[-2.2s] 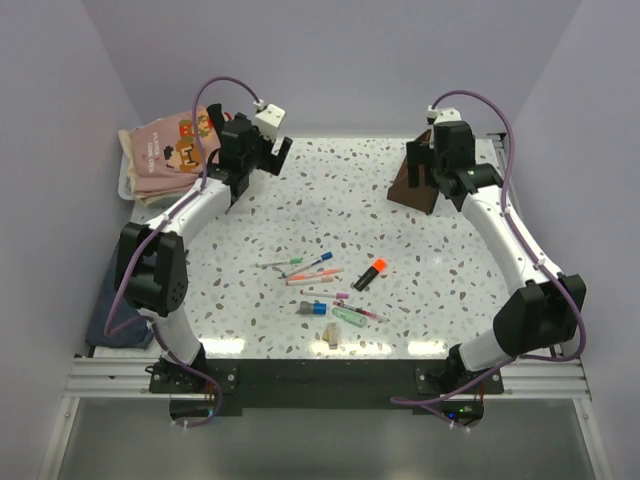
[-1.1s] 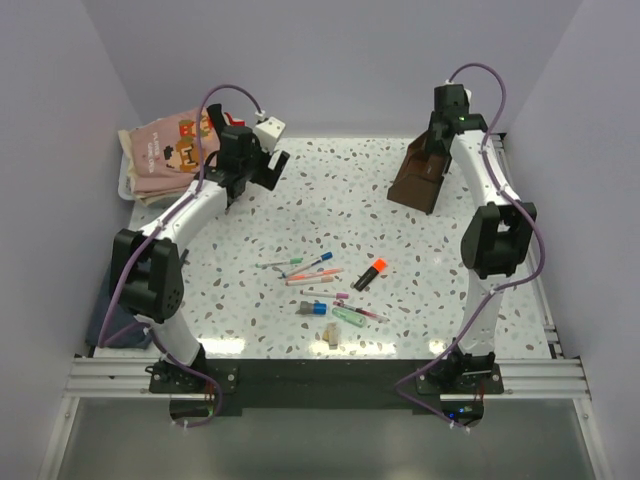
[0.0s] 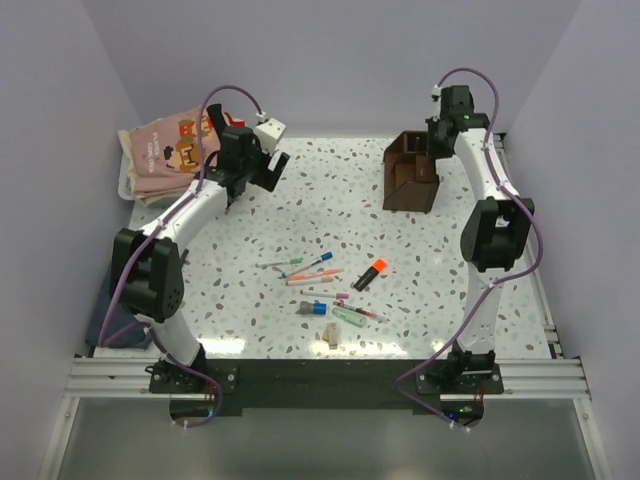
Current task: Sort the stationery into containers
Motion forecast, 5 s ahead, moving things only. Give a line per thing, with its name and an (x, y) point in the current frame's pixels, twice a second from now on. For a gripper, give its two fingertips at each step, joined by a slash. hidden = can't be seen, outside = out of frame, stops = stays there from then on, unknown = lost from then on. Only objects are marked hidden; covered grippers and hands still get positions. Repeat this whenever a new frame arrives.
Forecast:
brown wooden desk organizer: (411, 172) (370, 184) (355, 178) (351, 172) stops
black highlighter with orange cap: (369, 274) (369, 274) (369, 274) (369, 274) (369, 274) (369, 274) (369, 274) (369, 274) (369, 274) (367, 270) (362, 228)
robot's left gripper: (247, 158)/(275, 175) (244, 168)/(271, 185) (237, 171)/(266, 188) (237, 173)/(266, 190) (240, 171)/(268, 192) (263, 194)/(283, 217) (269, 208)/(291, 230) (267, 203)/(291, 223) (268, 205)/(292, 225) (271, 200)/(295, 220) (269, 194)/(292, 215)
robot's right gripper: (430, 158)/(432, 158) (379, 162)/(380, 161) (360, 150)/(360, 148) (348, 143)/(348, 133) (358, 145)/(377, 126) (377, 217)/(398, 220) (366, 248)/(384, 251) (363, 258)/(385, 266) (363, 264)/(379, 271) (369, 270)/(373, 272) (357, 209)/(365, 210)

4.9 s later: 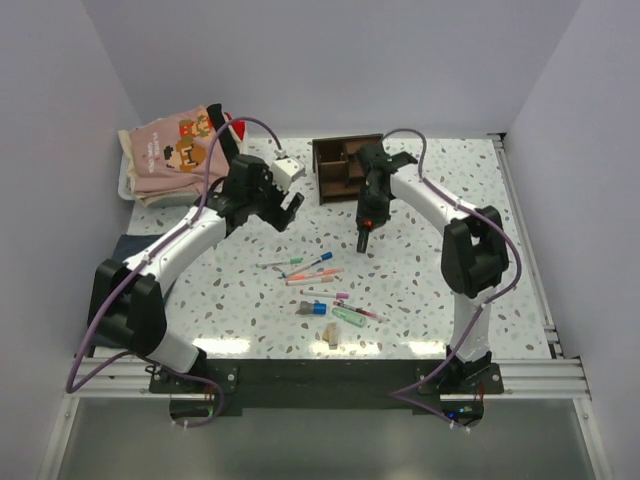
black highlighter with orange cap: (364, 236) (345, 166) hidden (327, 157) stops
white pen with green cap: (279, 263) (279, 263) (279, 263) (279, 263) (279, 263) (279, 263) (280, 262) (284, 258) (304, 210) (326, 154) (336, 130)
robot's left gripper: (270, 196)/(293, 217) (247, 176)/(276, 195) (239, 175)/(271, 192) (249, 183)/(277, 204) (275, 229)/(281, 256) (281, 248)/(284, 261) (285, 253)/(287, 263) (294, 255)/(294, 255) (325, 172)/(325, 173) (336, 134)/(336, 135) (342, 122)/(342, 122)
robot's right gripper: (361, 228)/(369, 229) (338, 142)/(346, 140) (328, 134)/(335, 132) (327, 145)/(345, 139) (340, 167)/(363, 151) (359, 188)/(380, 174) (368, 191)/(390, 178) (373, 192)/(396, 180) (385, 190)/(407, 180) (389, 187)/(412, 178) (392, 187)/(415, 178)

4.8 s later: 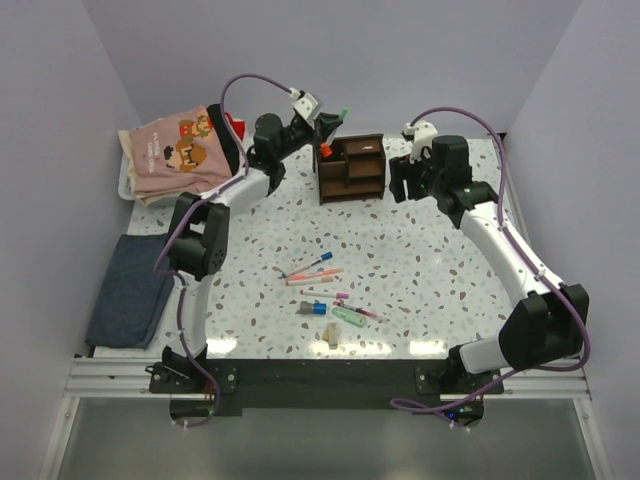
white pen with green cap: (335, 128) (338, 135) (340, 150) (340, 150) (340, 150) (340, 150) (340, 150) (340, 150) (340, 150) (340, 150) (336, 153)
white pen with blue cap: (307, 265) (307, 265) (307, 265) (307, 265) (307, 265) (307, 265) (307, 260) (312, 162) (330, 126) (336, 130) (338, 152)
robot's left gripper: (340, 118)/(341, 119) (340, 125)/(342, 126) (327, 125)/(341, 136) (307, 163)/(320, 186) (303, 244)/(311, 259) (316, 252)/(321, 263) (318, 255)/(319, 255) (336, 157)/(337, 158) (339, 114)/(340, 115) (341, 121)/(342, 122) (335, 130)/(340, 136)
robot's right gripper: (391, 186)/(414, 178) (391, 189)/(414, 181) (391, 190)/(414, 181) (393, 194)/(417, 186) (394, 200)/(419, 191) (396, 207)/(420, 198) (397, 207)/(421, 199) (397, 206)/(421, 197) (396, 208)/(419, 199) (396, 203)/(419, 194) (394, 202)/(418, 193)

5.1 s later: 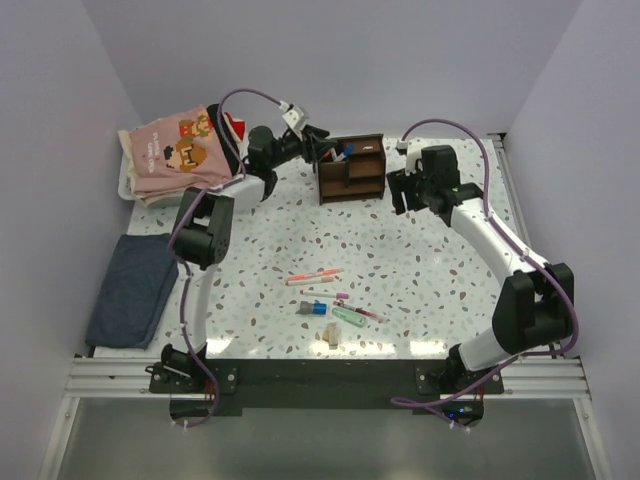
orange pen: (315, 274) (315, 274) (315, 273) (316, 270) (316, 267) (319, 216) (323, 162) (327, 148) (331, 148) (333, 148) (335, 156)
robot's left gripper: (329, 132)/(336, 141) (309, 173)/(314, 187) (314, 262)/(316, 272) (326, 263)/(327, 272) (328, 263)/(329, 269) (328, 263)/(328, 264) (336, 156)/(336, 157) (348, 123)/(348, 123) (350, 131)/(351, 132) (334, 140)/(335, 142) (320, 117)/(327, 134)
robot's right gripper: (394, 202)/(418, 193) (393, 210)/(415, 199) (395, 223)/(416, 212) (398, 234)/(419, 222) (399, 234)/(420, 222) (400, 233)/(421, 221) (400, 229)/(421, 217) (402, 223)/(423, 212) stops

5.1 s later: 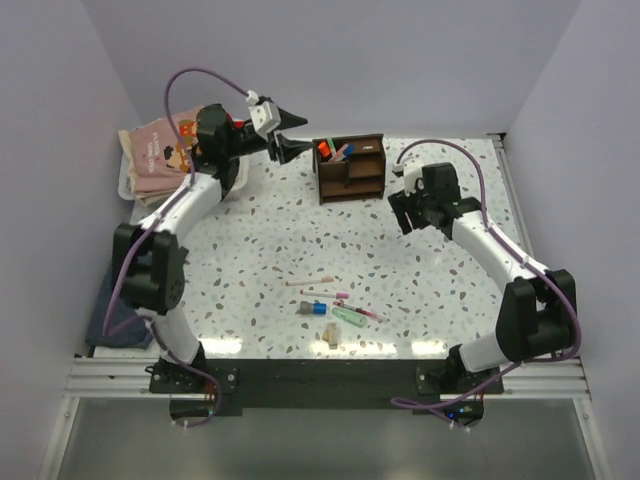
white pen with peach cap: (310, 281) (310, 281) (310, 281) (316, 245) (328, 183) (337, 131) (338, 132) (335, 141) (329, 154) stops
robot's left gripper: (308, 123)/(315, 144) (303, 263)/(304, 274) (312, 275)/(314, 284) (322, 280)/(323, 283) (332, 254)/(332, 255) (347, 110)/(347, 111) (349, 120)/(349, 120) (335, 133)/(335, 134) (331, 145)/(334, 151) (310, 128)/(318, 144) (322, 254)/(321, 266)
robot's right gripper: (400, 223)/(421, 211) (400, 233)/(421, 221) (401, 238)/(421, 225) (402, 243)/(422, 230) (402, 243)/(422, 231) (400, 236)/(421, 223) (402, 230)/(422, 218) (400, 226)/(420, 214) (399, 224)/(419, 212) (399, 225)/(420, 213) (403, 242)/(423, 229)

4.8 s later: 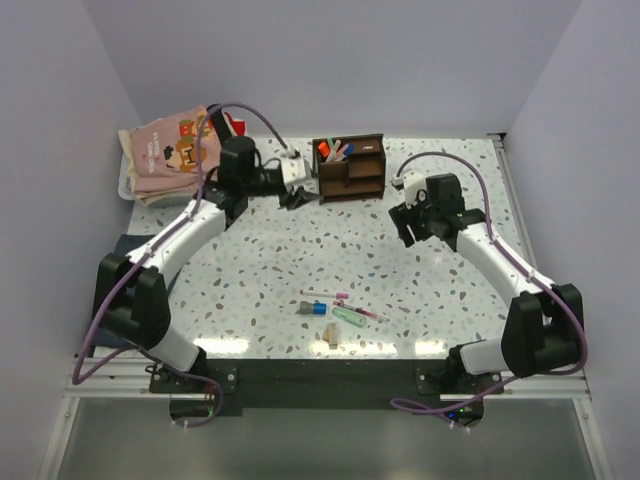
white pen with pink cap: (325, 294) (325, 294) (325, 294) (330, 290) (331, 250) (328, 153) (338, 135) (333, 142) (327, 147) (330, 150) (332, 152)
robot's left gripper: (320, 178)/(324, 197) (318, 273)/(317, 282) (324, 285)/(324, 294) (336, 287)/(336, 292) (333, 276)/(333, 279) (332, 148)/(332, 151) (342, 128)/(343, 130) (335, 136)/(336, 138) (329, 139)/(330, 141) (321, 146)/(324, 153) (305, 132)/(309, 145)
robot's right gripper: (400, 235)/(420, 222) (403, 248)/(423, 234) (404, 252)/(424, 239) (405, 254)/(424, 241) (404, 255)/(424, 242) (402, 247)/(422, 234) (402, 242)/(422, 229) (400, 231)/(419, 217) (396, 233)/(415, 220) stops

